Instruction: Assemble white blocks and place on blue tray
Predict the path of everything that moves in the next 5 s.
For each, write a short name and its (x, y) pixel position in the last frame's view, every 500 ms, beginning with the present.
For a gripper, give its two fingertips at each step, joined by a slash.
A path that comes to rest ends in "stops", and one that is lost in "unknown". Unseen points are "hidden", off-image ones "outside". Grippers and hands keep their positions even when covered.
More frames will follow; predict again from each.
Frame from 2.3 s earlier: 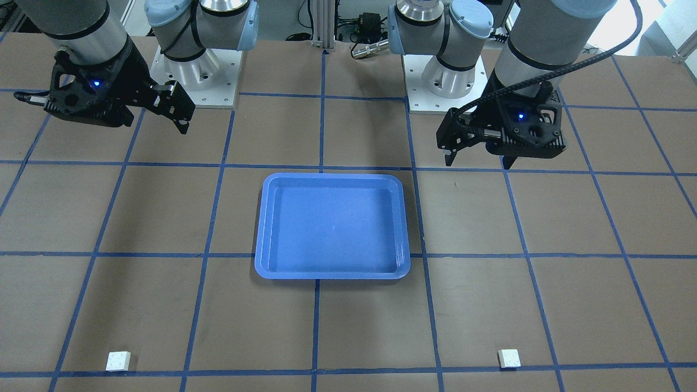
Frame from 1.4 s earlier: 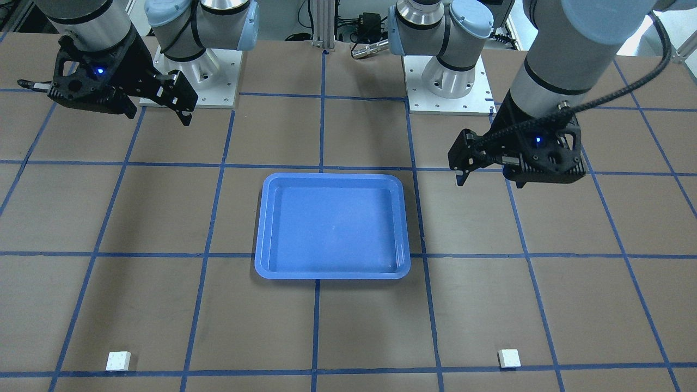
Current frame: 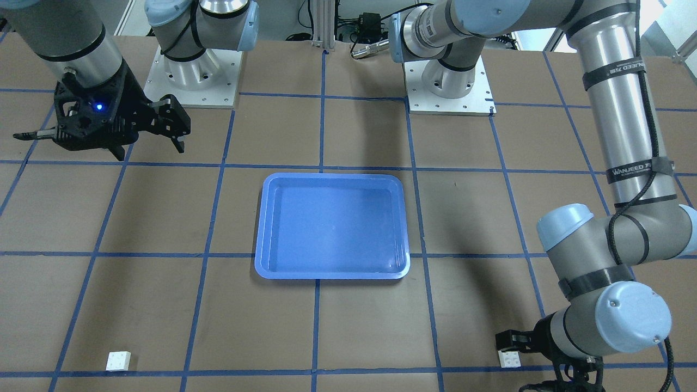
white block: (509, 358) (509, 358) (509, 358) (506, 356) (481, 336) hidden hidden hidden hidden hidden hidden
robot's left gripper: (548, 349)/(503, 346) (533, 356)/(491, 355) (525, 359)/(488, 360) (512, 357)/(496, 358) (492, 340)/(476, 340) (435, 292)/(419, 290) (383, 247)/(367, 246) (351, 232)/(336, 231) (347, 229)/(333, 228) (341, 226)/(327, 226) (341, 224)/(325, 224)
robot's right gripper: (179, 149)/(124, 156) (128, 161)/(79, 190) (98, 178)/(62, 218) (81, 203)/(51, 245) (84, 229)/(55, 272) (71, 269)/(43, 315) (75, 286)/(51, 333) (86, 298)/(66, 345) (92, 318)/(77, 366) (105, 327)/(91, 375) (110, 334)/(99, 380)

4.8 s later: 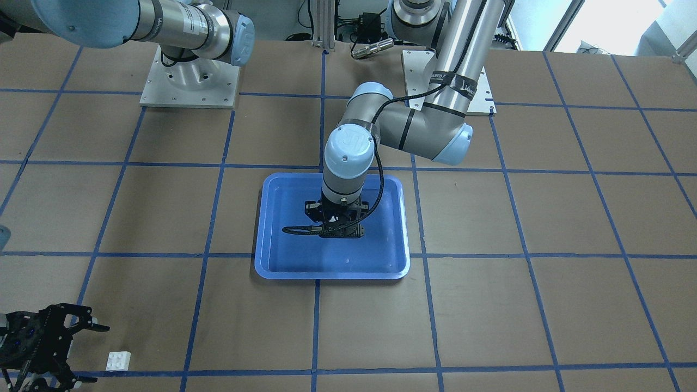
white block: (118, 360) (118, 360) (118, 360) (119, 356) (120, 349) (155, 304) (193, 270) (234, 246) (275, 222) (296, 216) (305, 220)
robot's left gripper: (340, 225)/(326, 225) (347, 224)/(319, 224) (355, 222)/(320, 221) (382, 216)/(342, 215) (403, 204)/(361, 200) (409, 201)/(367, 197) (406, 206)/(367, 202) (394, 210)/(360, 206) (370, 212)/(360, 211) (354, 215)/(353, 215) (351, 222)/(351, 222)
robot's right gripper: (107, 331)/(95, 378) (113, 335)/(102, 380) (115, 337)/(106, 378) (118, 344)/(112, 369) (118, 340)/(114, 358) (137, 298)/(135, 316) (203, 249)/(202, 267) (255, 221)/(253, 237) (281, 207)/(281, 221) (297, 214)/(298, 227) (305, 219)/(305, 233)

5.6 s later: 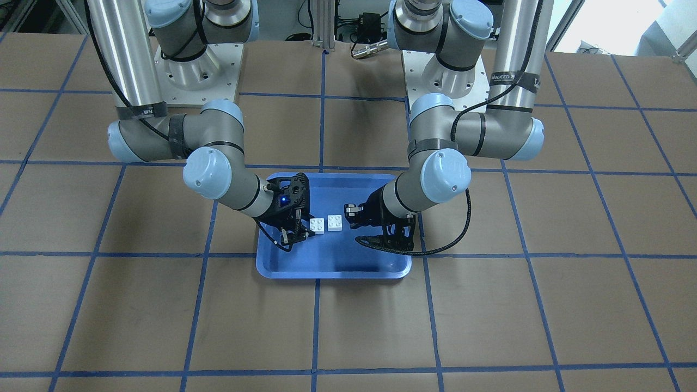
robot's left gripper: (351, 224)/(351, 224) (351, 224)/(351, 224) (350, 224)/(350, 224) (350, 224)/(350, 224) (350, 224)/(350, 224) (365, 226)/(365, 226) (394, 213)/(390, 213) (439, 193)/(416, 192) (479, 162)/(427, 156) (503, 147)/(449, 137) (512, 146)/(458, 137)
robot's right gripper: (312, 219)/(312, 233) (313, 218)/(314, 231) (316, 217)/(316, 230) (315, 211)/(315, 234) (297, 209)/(285, 245) (256, 206)/(219, 233) (191, 177)/(141, 184) (168, 149)/(116, 145) (180, 137)/(129, 130) (177, 134)/(125, 125) (169, 122)/(115, 113)

